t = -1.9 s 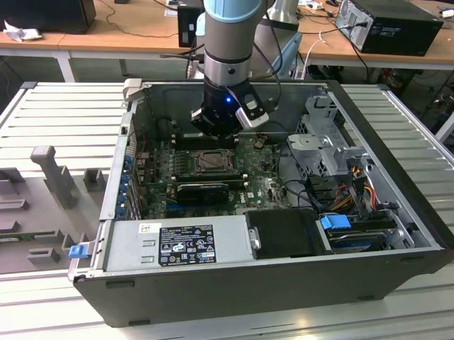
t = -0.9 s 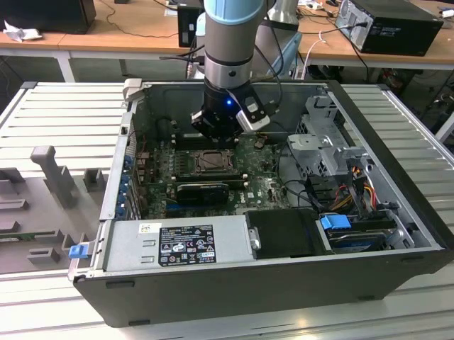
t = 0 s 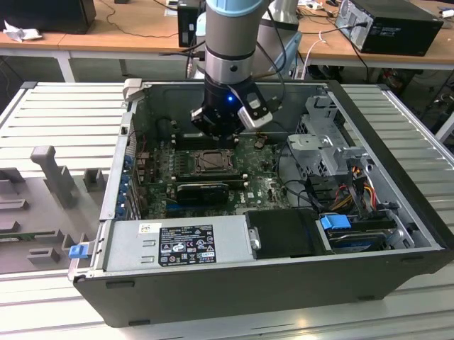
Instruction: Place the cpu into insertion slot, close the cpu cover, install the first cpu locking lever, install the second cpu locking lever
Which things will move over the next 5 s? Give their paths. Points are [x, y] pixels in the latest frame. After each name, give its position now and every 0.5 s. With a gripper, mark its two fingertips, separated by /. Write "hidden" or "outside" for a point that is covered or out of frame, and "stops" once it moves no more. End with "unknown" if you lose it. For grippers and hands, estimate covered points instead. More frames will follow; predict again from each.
gripper: [222, 148]/[221, 148] [223, 154]/[222, 154] [222, 163]/[222, 163] [214, 165]/[214, 165] [208, 169]/[208, 169] [205, 171]/[205, 171] [201, 171]/[201, 171] [198, 172]/[197, 172] stops

